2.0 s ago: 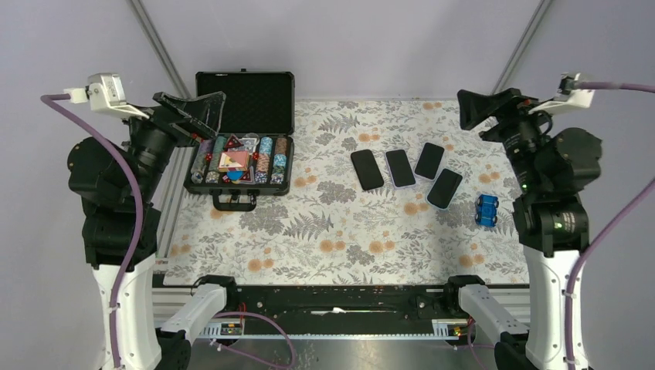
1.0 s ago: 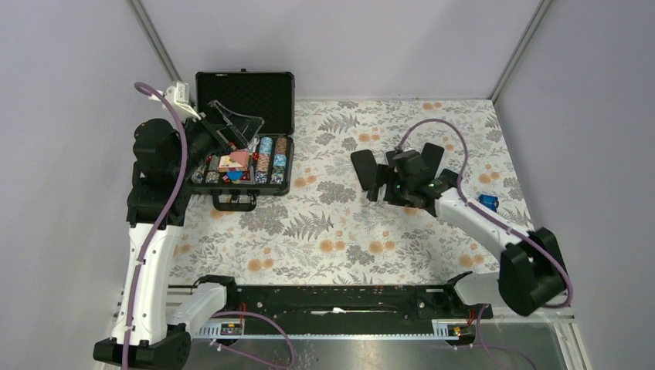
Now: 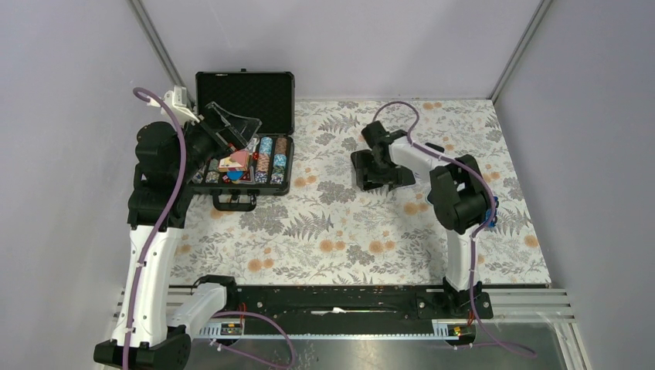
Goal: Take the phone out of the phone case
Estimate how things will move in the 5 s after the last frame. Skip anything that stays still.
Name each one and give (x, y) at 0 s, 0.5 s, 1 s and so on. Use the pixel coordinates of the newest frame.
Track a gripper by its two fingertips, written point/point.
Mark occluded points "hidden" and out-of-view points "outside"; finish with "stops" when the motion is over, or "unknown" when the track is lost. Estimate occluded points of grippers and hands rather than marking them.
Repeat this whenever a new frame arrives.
purple phone with black screen: (366, 170) (366, 170) (366, 170) (366, 170) (359, 179) (347, 196) (339, 205) (332, 208) (326, 210) (324, 209) (318, 194)
black phone case: (366, 170) (366, 170) (366, 170) (366, 170) (359, 179) (347, 196) (339, 205) (332, 208) (326, 210) (324, 209) (318, 194)
robot's left gripper: (236, 130)/(258, 119) (237, 129)/(260, 118) (237, 129)/(259, 117) (236, 129)/(259, 117) (248, 146)/(270, 137) (282, 203)/(300, 190) (306, 207)/(325, 196) (303, 200)/(324, 188) (310, 200)/(319, 193) (320, 195)/(322, 193) (317, 185)/(318, 185)
robot's right gripper: (363, 189)/(389, 189) (364, 185)/(389, 184) (359, 183)/(384, 178) (363, 185)/(384, 180) (354, 188)/(374, 187) (337, 203)/(353, 215) (329, 210)/(343, 224) (323, 217)/(338, 229) (317, 222)/(335, 231) (316, 218)/(334, 226) (318, 200)/(337, 203)

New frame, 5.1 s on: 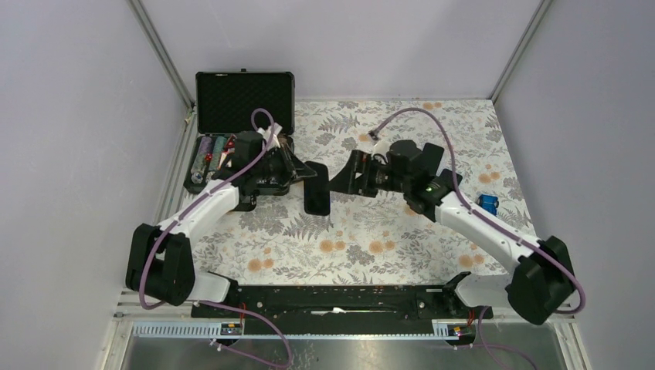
purple phone with black screen: (316, 188) (315, 167) (315, 156) (317, 155) (319, 154) (324, 160) (326, 163) (325, 156) (325, 143) (323, 118) (322, 111)
black phone case: (316, 188) (315, 167) (315, 156) (317, 155) (319, 154) (324, 160) (326, 163) (325, 156) (325, 143) (323, 118) (322, 111)
robot's left gripper: (315, 174)/(317, 173) (317, 138)/(317, 138) (314, 135)/(314, 135) (317, 136)/(317, 135) (319, 132)/(319, 132) (323, 130)/(324, 127) (319, 150)/(322, 143) (322, 143)/(323, 141) (321, 129)/(321, 128) (316, 102)/(316, 101) (314, 100)/(314, 98)
robot's right gripper: (326, 186)/(342, 189) (337, 147)/(347, 150) (339, 129)/(346, 134) (330, 125)/(338, 130) (325, 122)/(326, 123) (325, 131)/(326, 132) (328, 132)/(328, 132) (327, 127)/(327, 128) (346, 117)/(346, 131) (346, 131)/(345, 136) (350, 122)/(348, 127)

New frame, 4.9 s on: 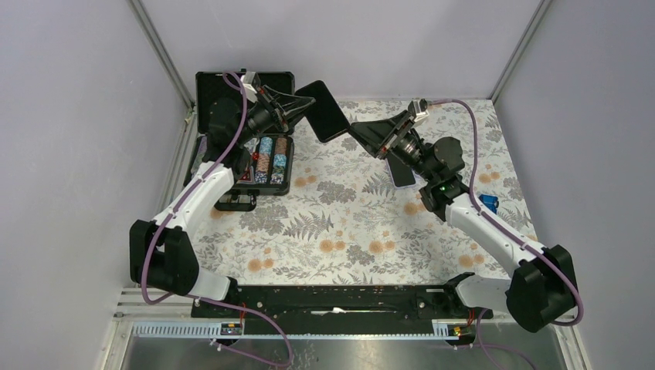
purple phone with black screen: (322, 111) (321, 108) (321, 107) (321, 107) (324, 107) (327, 107) (329, 108) (331, 108) (333, 107) (330, 97) (329, 97)
black phone case: (322, 111) (321, 108) (321, 107) (321, 107) (324, 107) (327, 107) (329, 109) (331, 108) (333, 107) (330, 98) (329, 98)
robot's left gripper: (314, 100)/(314, 99) (314, 98)/(313, 97) (313, 99)/(312, 97) (312, 98)/(311, 96) (317, 101)/(316, 99) (320, 99)/(319, 97) (321, 97)/(320, 95) (317, 85)/(316, 82) (325, 99)/(325, 96) (318, 86)/(317, 83) (319, 87)/(319, 84)
robot's right gripper: (351, 124)/(350, 129) (351, 117)/(348, 122) (348, 113)/(345, 120) (345, 115)/(344, 116) (347, 116)/(346, 117) (352, 116)/(351, 117) (352, 122)/(351, 123) (349, 111)/(349, 113) (364, 116)/(363, 123) (374, 106)/(365, 122) (362, 121)/(361, 132)

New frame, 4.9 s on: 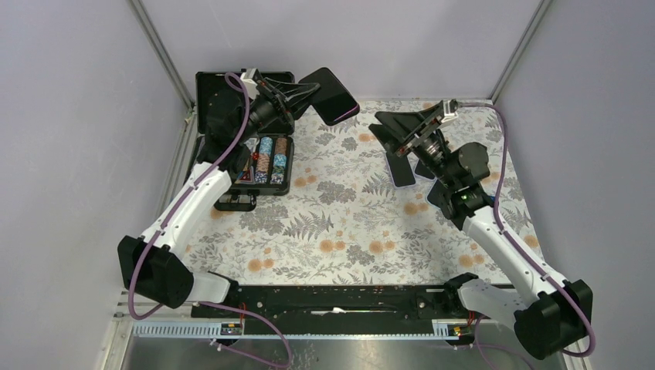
purple phone with black screen: (330, 96) (329, 99) (326, 99) (325, 98) (329, 110) (329, 117) (327, 115) stops
black phone case: (330, 97) (329, 100) (326, 100) (325, 99) (329, 112) (330, 120) (329, 122) (326, 113) stops
robot's left gripper: (319, 87)/(318, 84) (318, 91)/(317, 88) (315, 91)/(315, 88) (314, 90)/(314, 87) (320, 102)/(320, 99) (320, 111)/(319, 108) (317, 110)/(317, 107) (315, 101)/(314, 98) stops
robot's right gripper: (376, 112)/(370, 124) (346, 127)/(348, 134) (331, 123)/(332, 127) (327, 121)/(327, 122) (327, 133)/(328, 133) (327, 140)/(328, 141) (326, 149)/(326, 149) (332, 159)/(335, 164) (337, 144)/(338, 146) (346, 123)/(345, 129) (345, 121)/(346, 128)

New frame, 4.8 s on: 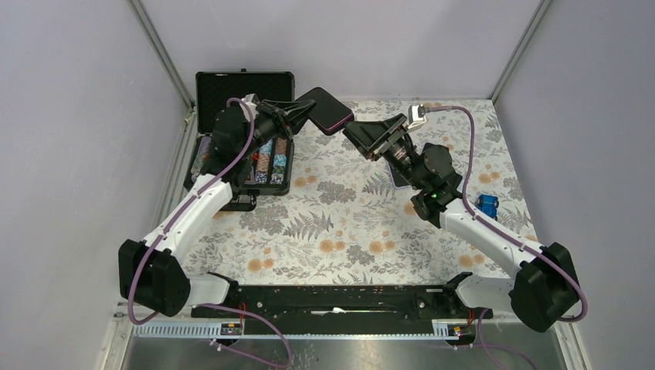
purple phone with black screen: (325, 110) (331, 110) (335, 110) (340, 112) (344, 120) (352, 136) (358, 154) (361, 160) (365, 163) stops
black phone case: (325, 111) (331, 112) (335, 113) (340, 115) (344, 122) (352, 138) (359, 155) (362, 161) (366, 164) stops
robot's left gripper: (315, 104)/(314, 101) (317, 103)/(316, 100) (327, 105)/(326, 102) (331, 106)/(329, 98) (311, 130)/(317, 109) (307, 116)/(328, 119) (346, 150)/(365, 166) (353, 164)/(363, 175) (359, 167)/(367, 177) (360, 166)/(364, 170) (359, 166)/(364, 171)
robot's right gripper: (345, 121)/(345, 128) (346, 119)/(349, 129) (346, 123)/(347, 128) (343, 126)/(343, 127) (351, 131)/(351, 132) (356, 142)/(357, 143) (361, 159)/(362, 161) (361, 162)/(363, 163) (362, 163)/(363, 165) stops

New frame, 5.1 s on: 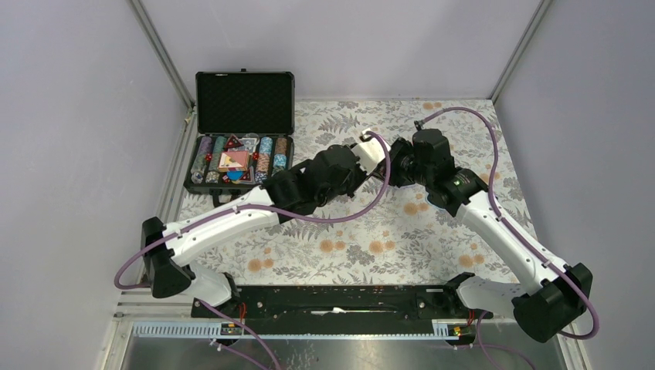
purple phone with black screen: (369, 166) (372, 166) (364, 161) (308, 122) (277, 131) (277, 145) (279, 152) (295, 151) hidden hidden hidden
black phone case: (370, 167) (373, 167) (369, 165) (360, 159) (348, 160) (353, 153) stops
robot's left gripper: (359, 165)/(364, 170) (356, 161)/(359, 164) (353, 158)/(354, 158) (306, 124)/(307, 124) (274, 134)/(276, 134) (273, 150)/(274, 150) (276, 155)/(277, 155) (292, 152)/(293, 153) (323, 143)/(324, 144) (332, 151)/(333, 152) (334, 157)/(336, 163)
robot's right gripper: (362, 167)/(364, 168) (363, 168)/(364, 169) (364, 169)/(365, 171) (365, 167)/(367, 168) (351, 166)/(353, 167) (353, 148)/(355, 149) (357, 138)/(373, 154) (379, 154)/(398, 169) (388, 179)/(406, 193) (397, 189)/(415, 204) (403, 192)/(422, 208)

